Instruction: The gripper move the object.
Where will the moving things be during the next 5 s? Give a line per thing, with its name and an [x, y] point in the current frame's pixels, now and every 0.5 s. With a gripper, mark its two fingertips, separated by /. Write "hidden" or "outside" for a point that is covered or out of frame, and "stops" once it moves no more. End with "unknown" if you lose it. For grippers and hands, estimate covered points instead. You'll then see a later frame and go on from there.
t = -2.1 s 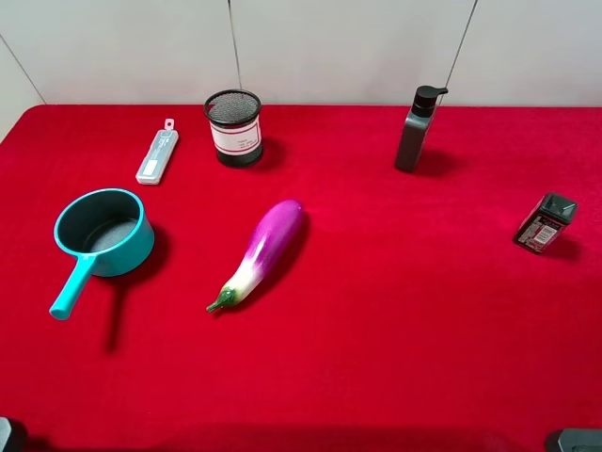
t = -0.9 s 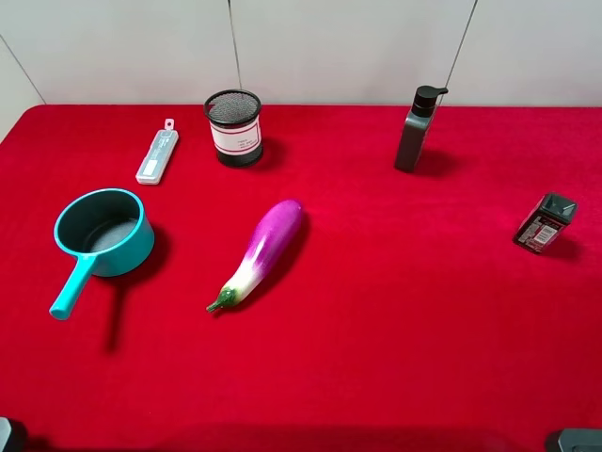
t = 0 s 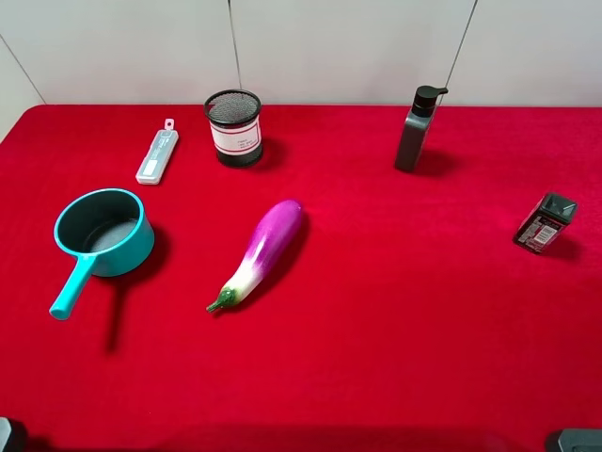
black robot gripper: outside outside outside outside outside [33, 101]/[115, 105] [69, 120]/[140, 125] [94, 139]/[157, 143] [106, 149]/[167, 153] [115, 157]/[171, 161] [123, 158]/[165, 161]

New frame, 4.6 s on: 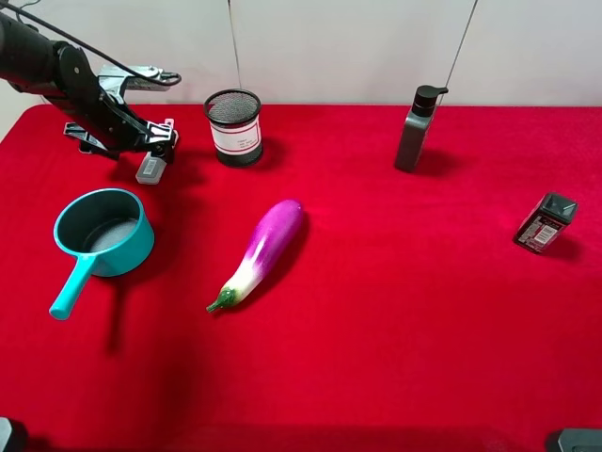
clear plastic blade case: [158, 153] [152, 152] [147, 151] [145, 148] [128, 120] [109, 91] [87, 67] [118, 72] [194, 100] [251, 140] [293, 196]
black robot gripper: [117, 159]/[171, 163] [126, 158]/[163, 161] [134, 156]/[155, 159] [132, 154]/[154, 157] [113, 125]/[138, 129] [92, 96]/[120, 99] [69, 74]/[101, 76] [98, 79]/[131, 83] [174, 105]/[207, 111] [233, 143]/[267, 150] [278, 199]/[309, 208]

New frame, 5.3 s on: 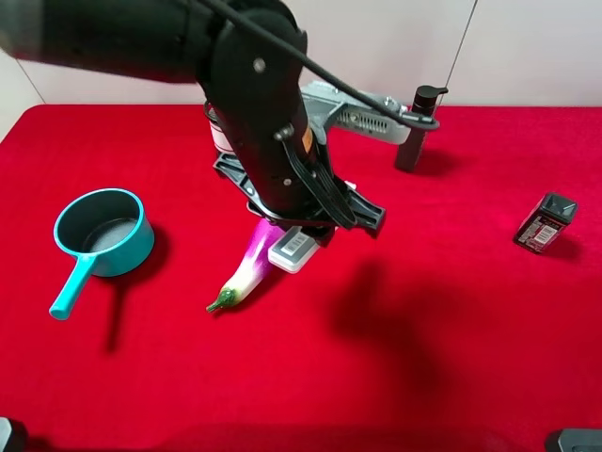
clear plastic blade case: [313, 230] [317, 252] [318, 268] [318, 270] [316, 273] stops
black robot gripper: [297, 235]/[325, 246] [304, 256]/[330, 266] [306, 271]/[331, 281] [304, 272]/[331, 283] [291, 267]/[338, 283] [288, 255]/[338, 273] [276, 228]/[332, 250] [252, 193]/[307, 221] [186, 165]/[256, 205] [118, 94]/[234, 158] [0, 38]/[162, 94]

